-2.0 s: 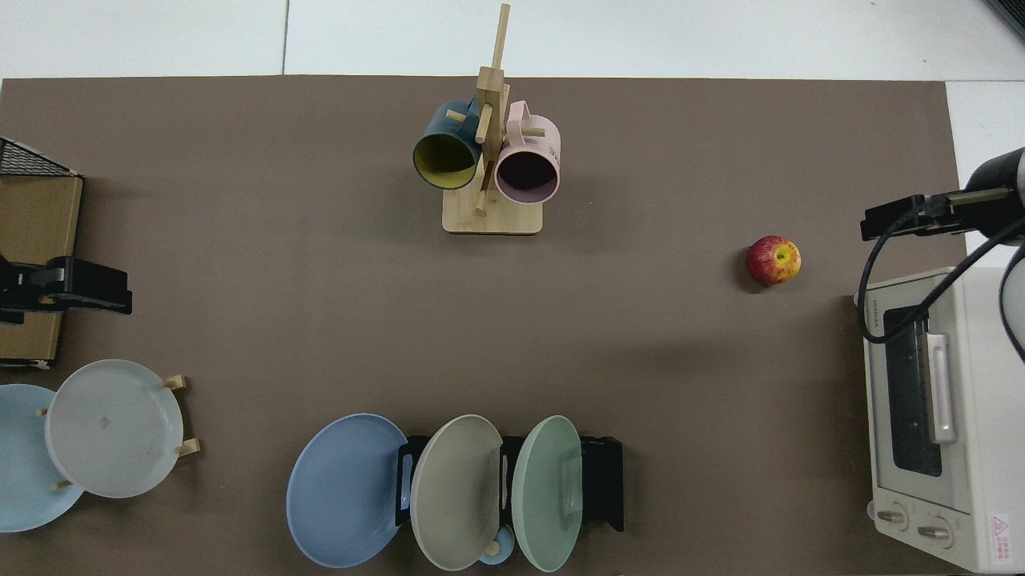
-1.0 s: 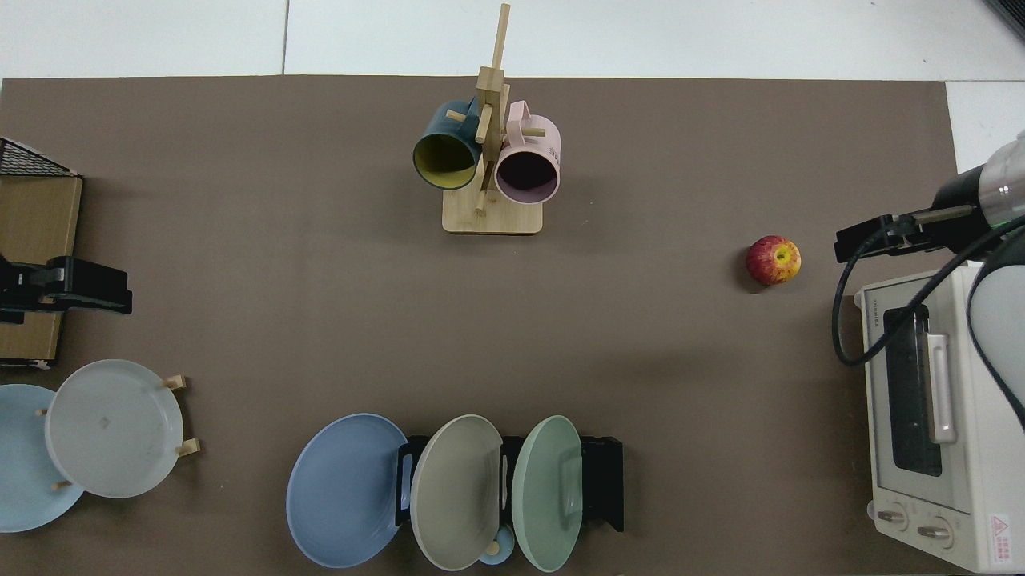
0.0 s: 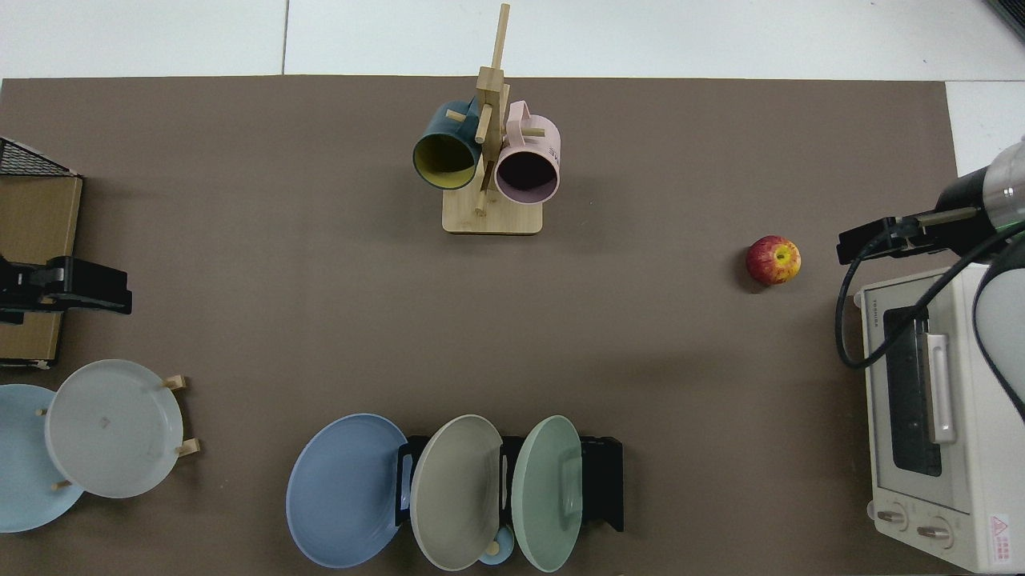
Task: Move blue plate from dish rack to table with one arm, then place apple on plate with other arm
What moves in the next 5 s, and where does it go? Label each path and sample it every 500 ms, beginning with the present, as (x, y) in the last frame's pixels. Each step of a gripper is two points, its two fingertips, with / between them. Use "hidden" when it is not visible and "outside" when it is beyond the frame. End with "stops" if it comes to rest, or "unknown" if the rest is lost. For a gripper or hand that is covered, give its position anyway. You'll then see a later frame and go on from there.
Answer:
robot's left gripper: (125, 304)/(24, 314) (125, 304)/(24, 314) (125, 304)/(24, 314) (125, 304)/(24, 314) (125, 304)/(24, 314) (136, 327)/(36, 335) (259, 443)/(174, 439) (313, 463)/(243, 463) (323, 487)/(274, 484) (309, 510)/(294, 509) (291, 528)/(284, 528)
robot's right gripper: (933, 248)/(850, 258) (929, 238)/(847, 248) (887, 220)/(813, 228) (860, 200)/(790, 205) (840, 203)/(776, 207) (817, 222)/(758, 227) (806, 248)/(750, 252) (803, 256)/(748, 259) (793, 259)/(748, 262) (793, 258)/(749, 262) (797, 243)/(751, 248)

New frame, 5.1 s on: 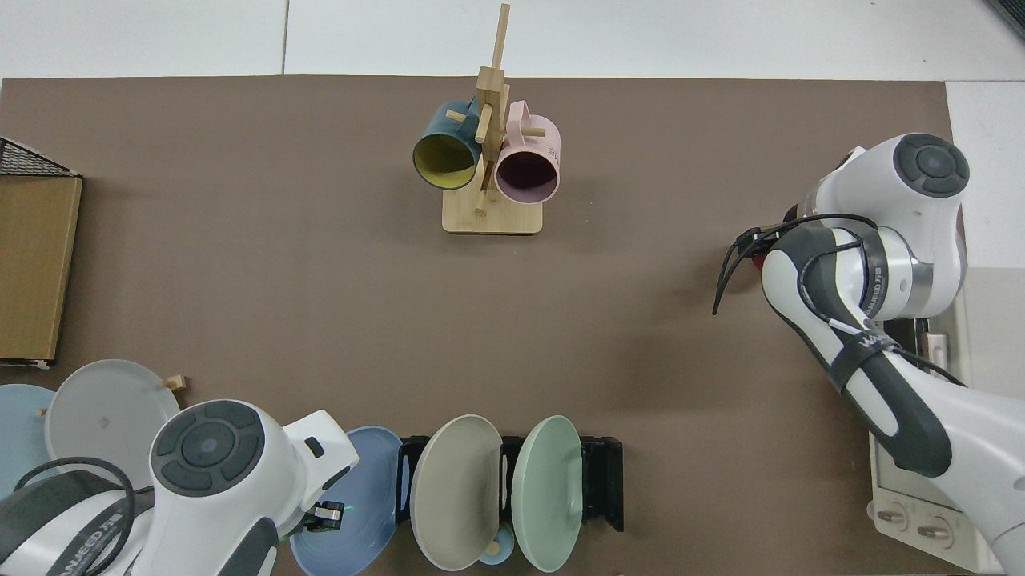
blue plate: (349, 502) (302, 496) (296, 417) (306, 347) (436, 293) (476, 307) (513, 332) (500, 336) stops
red apple: (778, 253) (805, 243) (820, 249) (825, 250) (823, 250) (823, 250) (811, 250) (775, 254) (719, 266) (630, 287) (626, 288)
robot's left gripper: (288, 530)/(280, 529) (249, 523)/(241, 523) (243, 421)/(236, 423) (286, 346)/(281, 349) (386, 323)/(382, 325) (449, 346)/(443, 348) (471, 355)/(457, 360) (429, 345)/(405, 351) (339, 329)/(292, 333) (286, 314)/(203, 320) (261, 311)/(177, 319)
robot's right gripper: (797, 239)/(750, 245) (824, 230)/(772, 237) (849, 239)/(793, 246) (851, 237)/(795, 244) (850, 237)/(795, 244) (847, 237)/(791, 245) (832, 240)/(776, 248) (800, 246)/(744, 251) (734, 263)/(678, 263) (659, 281)/(604, 275) (578, 313)/(526, 304)

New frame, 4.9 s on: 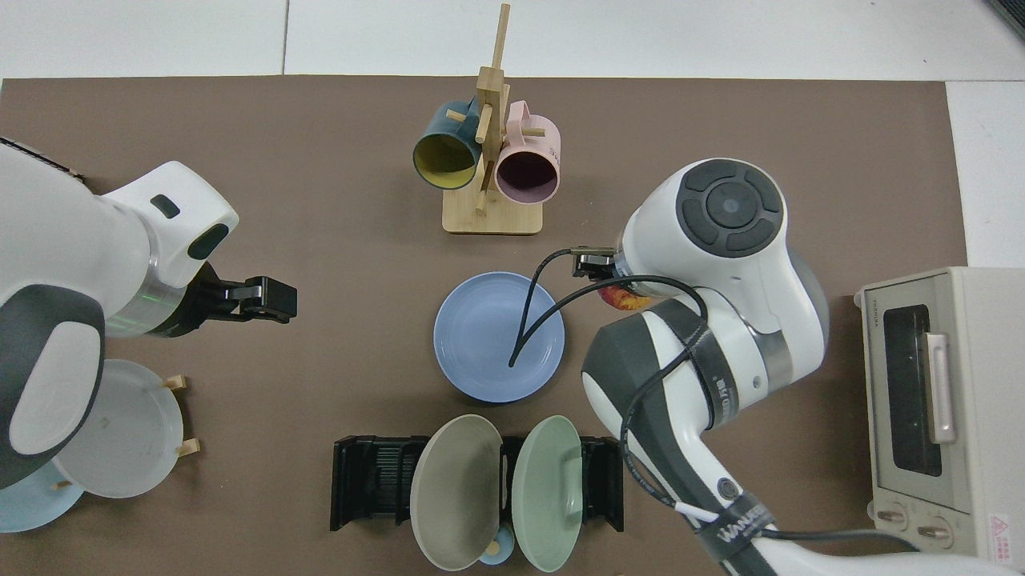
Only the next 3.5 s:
red apple: (626, 288) hidden hidden (500, 344) stops
robot's left gripper: (271, 313)/(187, 320) (218, 306)/(134, 312) (218, 308)/(133, 311) (199, 301)/(109, 304) (183, 300)/(91, 295) (168, 275)/(75, 269) (149, 291)/(54, 287) (135, 297)/(38, 295)
robot's right gripper: (589, 308)/(537, 299) (535, 330)/(487, 318) (529, 336)/(485, 321) (531, 350)/(477, 331) (543, 328)/(485, 307) (662, 264)/(596, 254) (776, 219)/(706, 226) (870, 235)/(794, 244)

